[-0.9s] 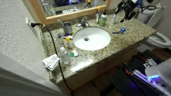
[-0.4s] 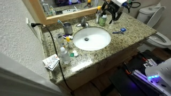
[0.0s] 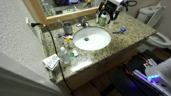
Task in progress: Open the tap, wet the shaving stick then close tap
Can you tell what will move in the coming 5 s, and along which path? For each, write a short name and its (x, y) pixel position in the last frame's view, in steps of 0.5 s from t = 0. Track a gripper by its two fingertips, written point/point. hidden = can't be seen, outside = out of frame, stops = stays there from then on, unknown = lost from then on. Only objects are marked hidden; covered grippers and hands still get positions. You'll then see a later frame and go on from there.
gripper: (108, 23)/(99, 17) (107, 13)/(96, 8) (109, 17)/(98, 15) (104, 15)/(94, 15) (100, 15)/(91, 15) (95, 14)/(86, 13) (95, 19)/(87, 20) (92, 16)/(84, 17) (91, 16)/(84, 17) (89, 17)/(83, 18) (87, 18)/(84, 19)

